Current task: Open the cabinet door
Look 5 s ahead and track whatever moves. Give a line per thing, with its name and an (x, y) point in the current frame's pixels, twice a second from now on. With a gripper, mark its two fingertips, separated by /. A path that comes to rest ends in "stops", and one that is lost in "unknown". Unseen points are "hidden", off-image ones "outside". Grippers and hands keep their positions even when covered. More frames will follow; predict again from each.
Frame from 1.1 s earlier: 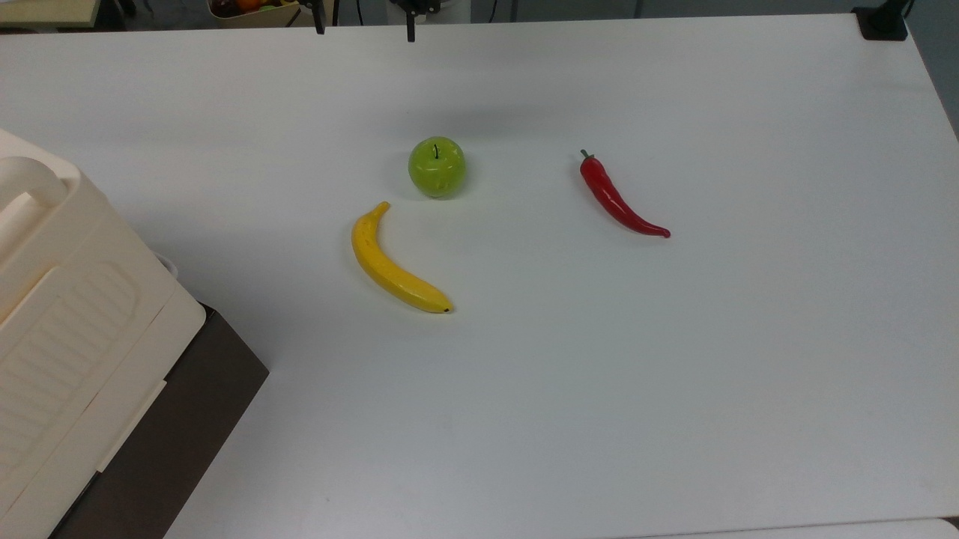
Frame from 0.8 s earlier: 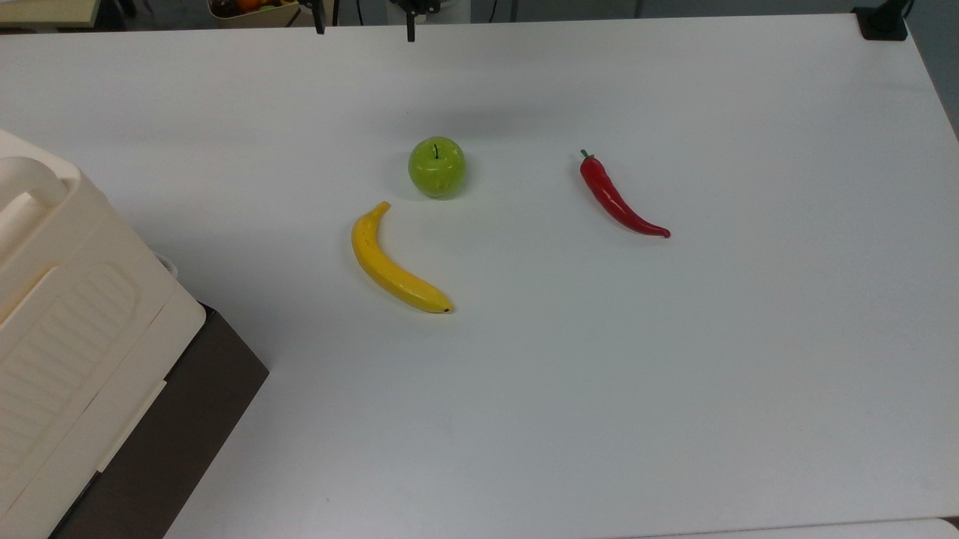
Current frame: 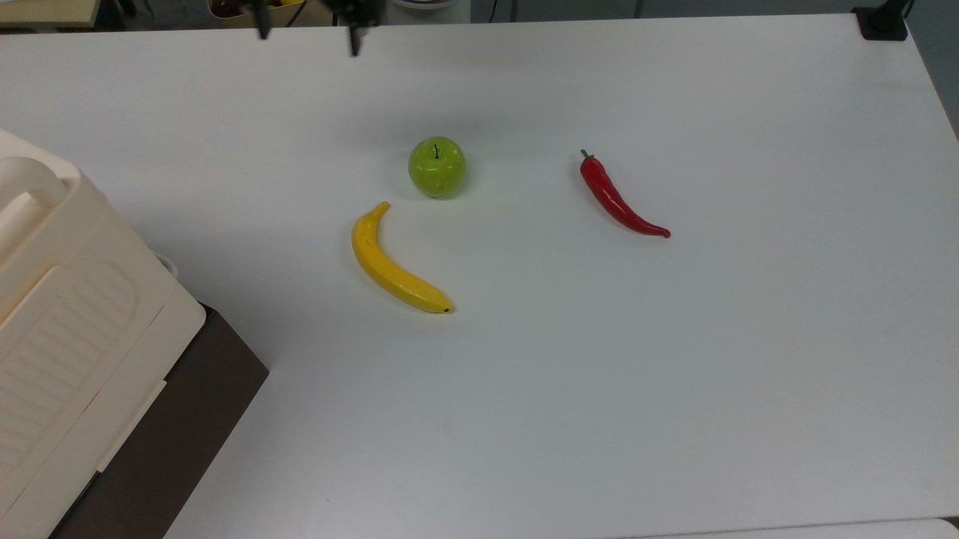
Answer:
cream cabinet door: (54, 180) (54, 180) (54, 180) (54, 180) (54, 180) (55, 179) (59, 174) (66, 167) (70, 161) (73, 158) (75, 150)
gripper: (272, 37)/(355, 53) (160, 101)/(239, 130) (96, 153)/(168, 194) (93, 188)/(161, 231) (98, 213)/(139, 239) (118, 227)/(130, 234) (121, 223)/(132, 230) (139, 194)/(156, 204) (127, 128)/(198, 174) (70, 80)/(154, 126) (70, 145)/(158, 185)

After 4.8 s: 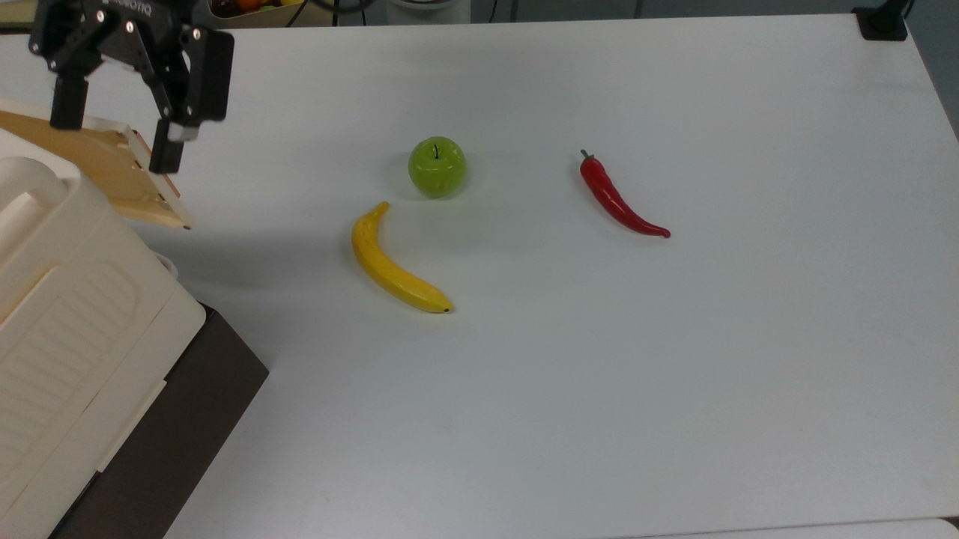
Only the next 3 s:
cream cabinet door: (73, 156) (77, 138) (77, 109) (50, 71) (6, 42) stops
gripper: (66, 131)/(155, 171) (65, 134)/(151, 178) (70, 85)/(162, 132) (47, 8)/(142, 46) (88, 9)/(185, 36) (257, 54)/(347, 62) (348, 59)/(431, 65)

